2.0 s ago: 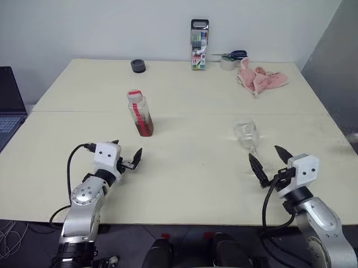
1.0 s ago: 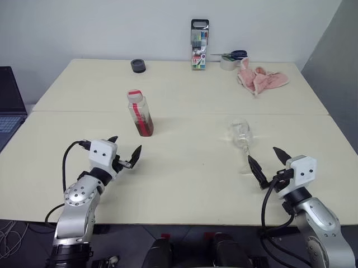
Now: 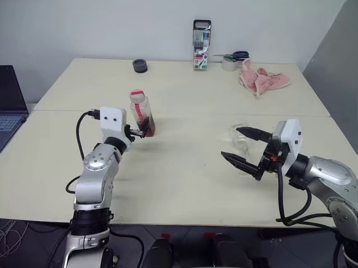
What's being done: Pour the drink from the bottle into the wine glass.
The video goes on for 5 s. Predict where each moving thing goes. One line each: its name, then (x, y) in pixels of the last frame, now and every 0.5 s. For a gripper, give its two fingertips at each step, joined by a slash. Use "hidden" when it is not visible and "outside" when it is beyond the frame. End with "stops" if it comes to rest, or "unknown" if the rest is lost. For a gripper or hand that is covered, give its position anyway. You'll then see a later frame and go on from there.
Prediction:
clear drink bottle with red tape: (143, 116) (143, 116) (143, 116) (143, 116) (143, 116) (144, 115) (143, 117) (178, 127) (191, 135) (192, 140) (192, 142)
white bottle cap with red stripe: (137, 95) (137, 95) (137, 95) (137, 95) (137, 95) (138, 95) (137, 98) (177, 109) (191, 117) (192, 121) (193, 125)
left gripper: (123, 114)/(149, 116) (127, 109)/(153, 112) (132, 105)/(158, 107) (131, 104)/(158, 106) (130, 101)/(156, 102) (134, 101)/(151, 101) (132, 103)/(149, 103) (178, 112)/(190, 121) (195, 119)/(204, 132) (198, 124)/(205, 137) (198, 127)/(205, 141)
right gripper: (221, 152)/(236, 129) (219, 154)/(232, 130) (213, 156)/(225, 130) (211, 159)/(223, 132) (211, 160)/(222, 133) (211, 160)/(222, 133) (209, 155)/(221, 129) (202, 134)/(219, 112) (188, 126)/(208, 107) (184, 128)/(199, 110) (185, 132)/(191, 116)

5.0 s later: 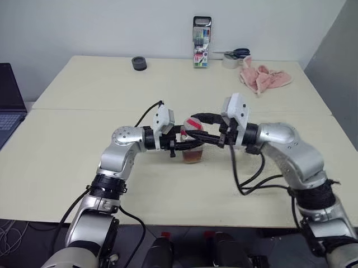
clear drink bottle with red tape: (192, 142) (196, 138) (197, 133) (197, 133) (197, 135) (196, 133) (195, 129) (195, 127) (197, 137) (193, 138) (189, 137)
white bottle cap with red stripe: (193, 125) (197, 117) (199, 112) (198, 113) (199, 116) (199, 114) (198, 109) (197, 107) (200, 116) (196, 116) (191, 116)
left gripper: (198, 127)/(205, 141) (201, 121)/(208, 134) (202, 116)/(211, 130) (202, 117)/(210, 130) (202, 119)/(210, 133) (201, 117)/(209, 131) (200, 114)/(208, 126) (199, 112)/(208, 125) (205, 121)/(211, 136) (201, 122)/(207, 137) (196, 120)/(202, 135)
right gripper: (185, 132)/(191, 116) (197, 127)/(211, 101) (187, 114)/(211, 97) (186, 111)/(202, 100) (189, 120)/(197, 105) (194, 119)/(205, 103) (187, 110)/(209, 96) (184, 106)/(199, 97) (186, 122)/(193, 108) (184, 121)/(194, 103) (181, 116)/(197, 94)

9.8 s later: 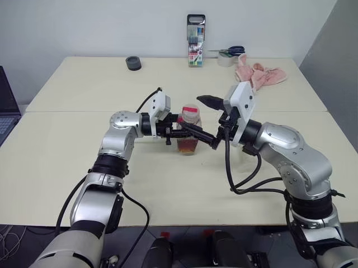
clear drink bottle with red tape: (189, 132) (192, 132) (192, 133) (184, 130) (176, 127) (158, 109) (129, 111) (110, 113) stops
white bottle cap with red stripe: (191, 112) (194, 112) (194, 113) (234, 123) (274, 132) (255, 151) hidden hidden hidden hidden hidden
left gripper: (196, 116)/(201, 131) (200, 117)/(205, 132) (200, 118)/(206, 133) (191, 115)/(197, 128) (182, 112)/(189, 123) (156, 95)/(169, 102) (122, 97)/(138, 101) (101, 101)/(121, 102) (99, 110)/(124, 114) (104, 122)/(127, 131) (131, 132)/(147, 147)
right gripper: (179, 123)/(196, 98) (183, 123)/(200, 100) (182, 115)/(191, 103) (223, 121)/(234, 114) (265, 127)/(277, 125) (256, 136)/(279, 130) (201, 136)/(218, 119) (165, 137)/(180, 114) (164, 140)/(178, 116) (173, 145)/(186, 123) (197, 147)/(207, 132)

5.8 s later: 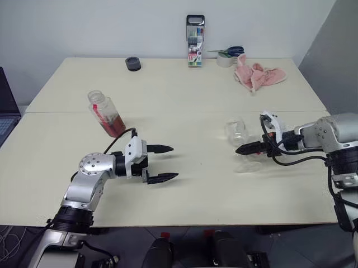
clear wine glass: (241, 144) (240, 143) (227, 124) (214, 106) (223, 121) (189, 121) (187, 121) (186, 121) (188, 121) (190, 121) (192, 121)
left gripper: (174, 149)/(179, 174) (177, 150)/(182, 175) (174, 148)/(182, 172) (169, 141)/(179, 161) (168, 135)/(180, 154) (143, 141)/(159, 157) (142, 131)/(159, 148) (146, 121)/(164, 140) (132, 119)/(152, 135) (108, 122)/(130, 132) (96, 121)/(119, 128)
right gripper: (235, 151)/(240, 146) (231, 148)/(236, 144) (222, 133)/(226, 130) (208, 116)/(212, 114) (211, 127)/(215, 126) (181, 128)/(185, 128) (178, 133)/(188, 128) (176, 137)/(194, 127) (182, 147)/(197, 131) (182, 160)/(195, 140) (182, 168)/(194, 145)

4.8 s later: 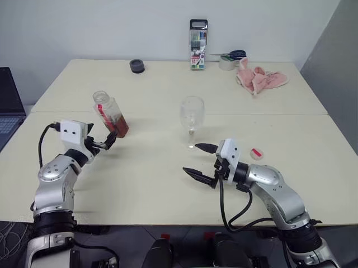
clear drink bottle with red tape: (111, 114) (111, 114) (111, 114) (116, 114) (150, 89) (164, 83) (170, 81) (172, 77) (172, 74) stops
left gripper: (93, 123)/(117, 131) (98, 117)/(121, 125) (100, 113)/(121, 119) (107, 111)/(124, 115) (144, 86)/(160, 93) (166, 76)/(171, 91) (174, 72)/(170, 89) (176, 68)/(170, 85) (177, 65)/(171, 82) (177, 63)/(170, 81) (176, 62)/(169, 80)
right gripper: (182, 168)/(195, 145) (181, 167)/(193, 143) (181, 166)/(193, 142) (182, 163)/(195, 140) (196, 143)/(213, 122) (203, 129)/(222, 111) (202, 126)/(222, 108) (202, 125)/(222, 106) (209, 130)/(228, 109) (213, 135)/(230, 113) (214, 138)/(231, 116)

